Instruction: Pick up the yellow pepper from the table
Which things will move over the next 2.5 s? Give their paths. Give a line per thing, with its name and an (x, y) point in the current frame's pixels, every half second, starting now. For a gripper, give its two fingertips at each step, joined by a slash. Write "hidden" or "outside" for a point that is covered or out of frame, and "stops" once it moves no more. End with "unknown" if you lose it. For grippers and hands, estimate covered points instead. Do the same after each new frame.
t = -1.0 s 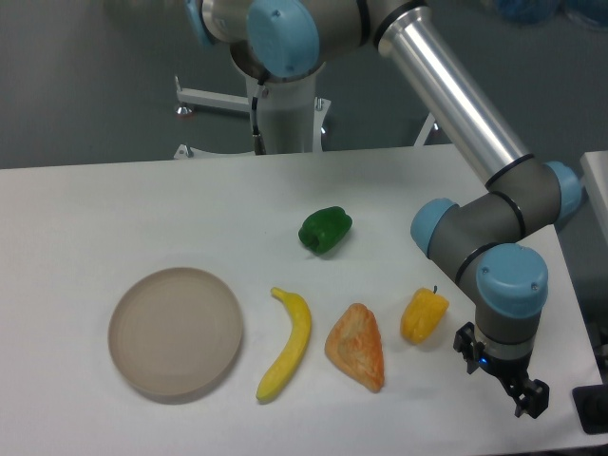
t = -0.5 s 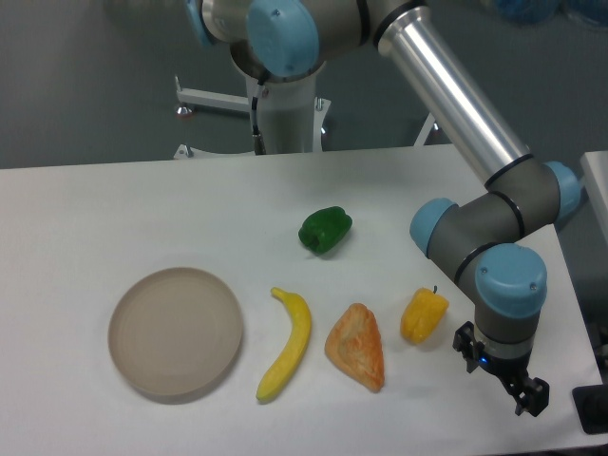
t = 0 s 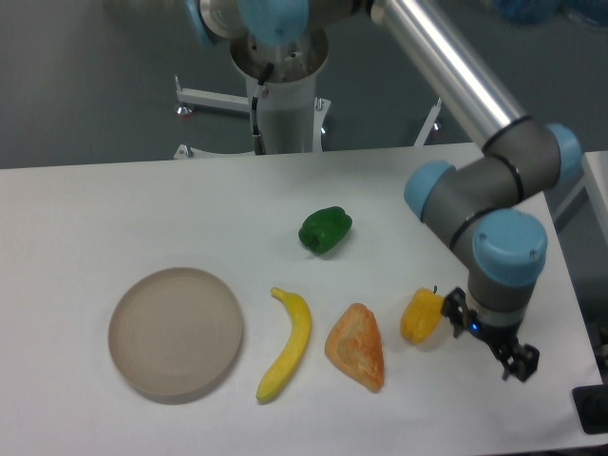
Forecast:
gripper: (508, 376)/(463, 336) (469, 322)/(425, 287) (454, 320)/(411, 288) (448, 321)/(406, 290) (440, 318)/(412, 297) (443, 314)/(426, 302)

